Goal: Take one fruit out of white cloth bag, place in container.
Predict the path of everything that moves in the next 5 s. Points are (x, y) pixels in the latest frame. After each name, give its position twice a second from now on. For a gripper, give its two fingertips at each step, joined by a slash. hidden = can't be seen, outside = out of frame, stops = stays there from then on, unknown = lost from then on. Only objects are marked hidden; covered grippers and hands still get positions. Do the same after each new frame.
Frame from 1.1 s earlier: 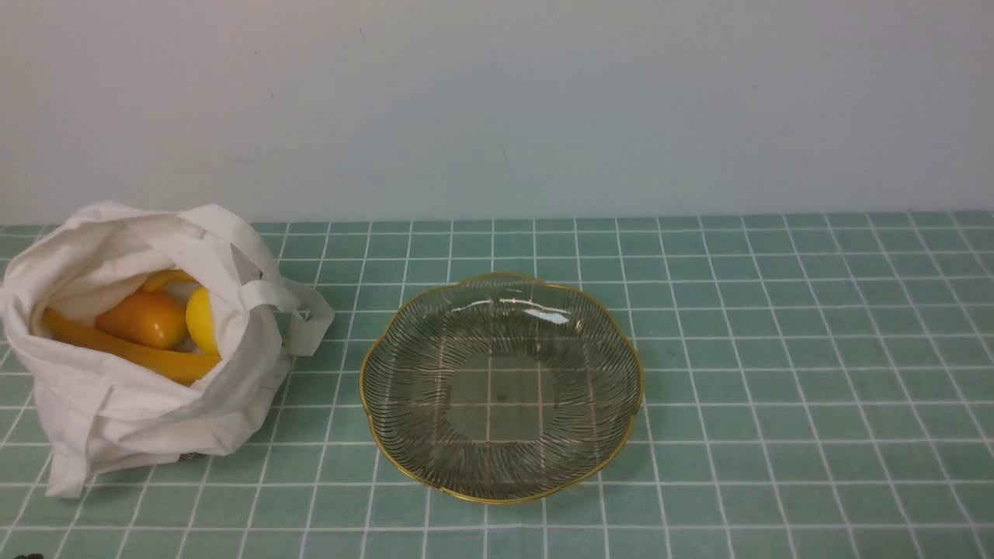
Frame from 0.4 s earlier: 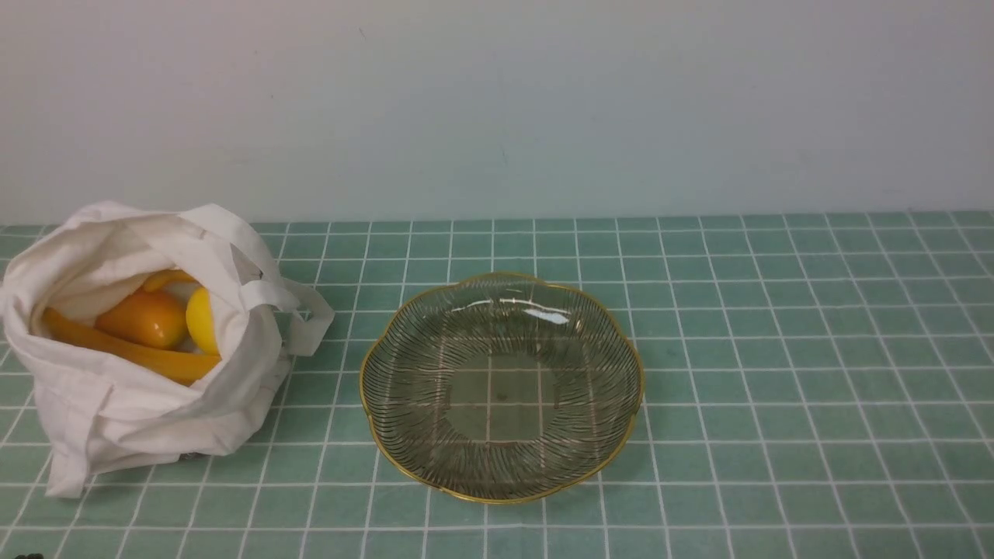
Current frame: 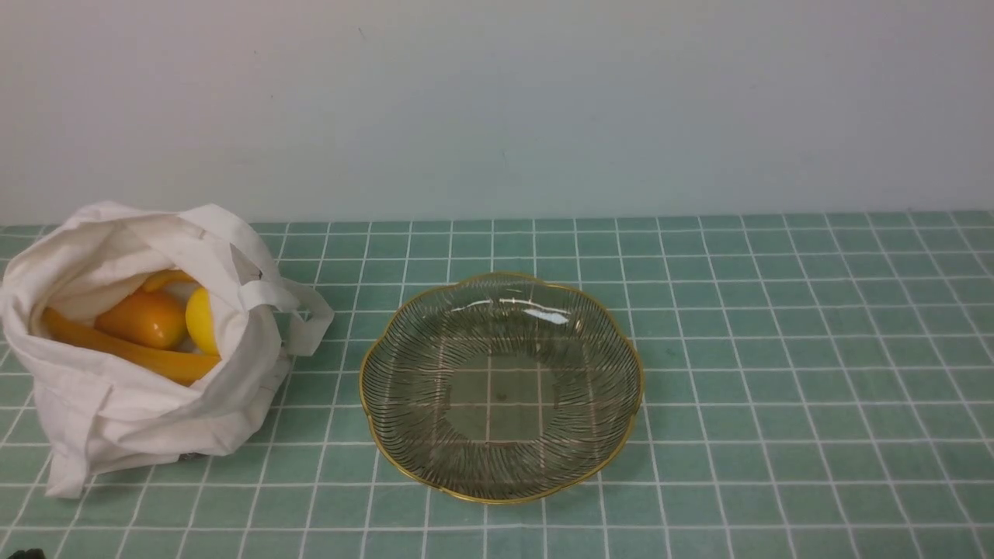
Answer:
white cloth bag: (152, 337) (152, 337) (152, 337) (152, 337) (152, 339) (149, 344) (142, 348) (135, 353) (137, 348) (140, 345) (170, 336)
long yellow banana: (131, 351) (131, 351) (131, 351) (131, 351) (131, 353) (127, 356) (119, 357) (111, 360) (115, 357) (119, 356) (150, 346)
robot's left gripper: outside outside (24, 333)/(24, 333) (133, 292)/(133, 292) (167, 356)/(170, 356) (106, 356)/(172, 364) (107, 353)/(179, 366) (133, 367)/(134, 368) (119, 292)/(119, 292) (146, 327)/(186, 324) (176, 317)/(239, 314)

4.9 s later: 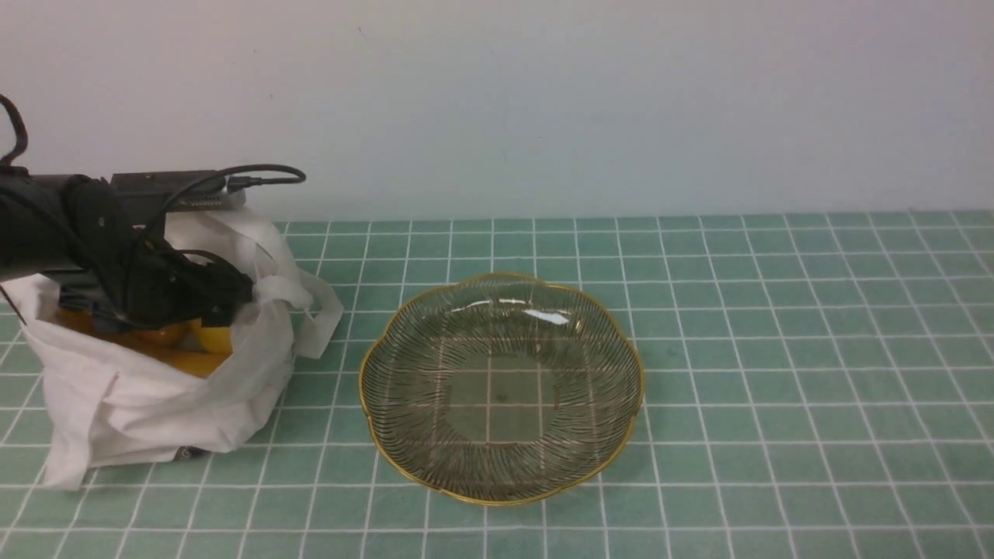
yellow lemon: (219, 326) (258, 313) (267, 313) (243, 327) (218, 330) (320, 312) (476, 374) (472, 397) (470, 416) stops
white cloth bag: (165, 339) (202, 320) (214, 311) (206, 328) stops
orange pear-shaped fruit: (151, 323) (197, 303) hidden hidden hidden (197, 311) stops
long yellow banana: (143, 349) (188, 326) (204, 321) (194, 337) (185, 350) stops
small curved yellow banana: hidden hidden (262, 257) (253, 271) (241, 281) hidden (241, 281) stops
robot's left gripper: (170, 318)/(233, 316) (214, 293)/(275, 293) (241, 308)/(296, 309) (216, 317)/(271, 319) (156, 329)/(220, 333) (312, 302)/(375, 306) (450, 373)/(503, 392) (437, 327)/(508, 353) (194, 78)/(194, 78) outside outside

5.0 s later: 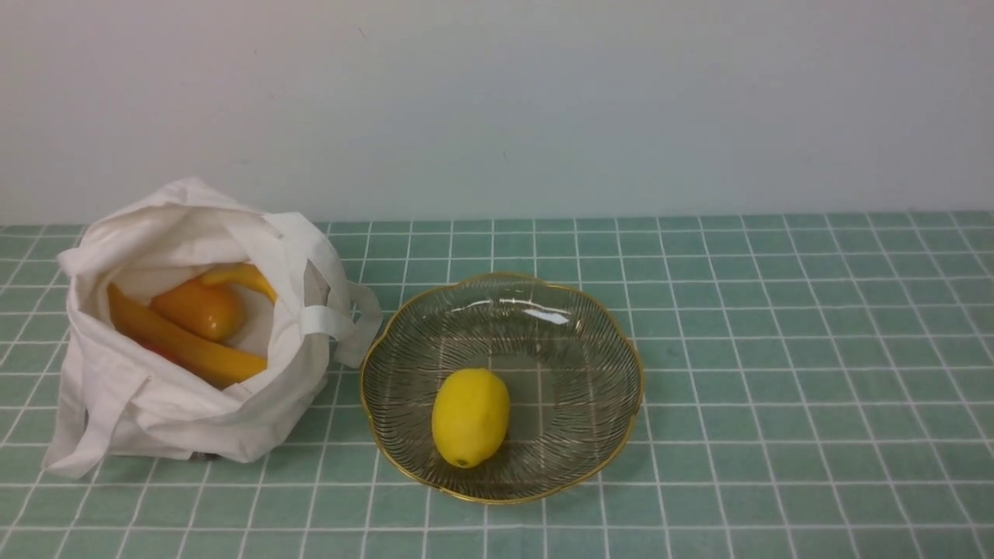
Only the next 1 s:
robot's left gripper: outside (13, 537)/(13, 537) outside

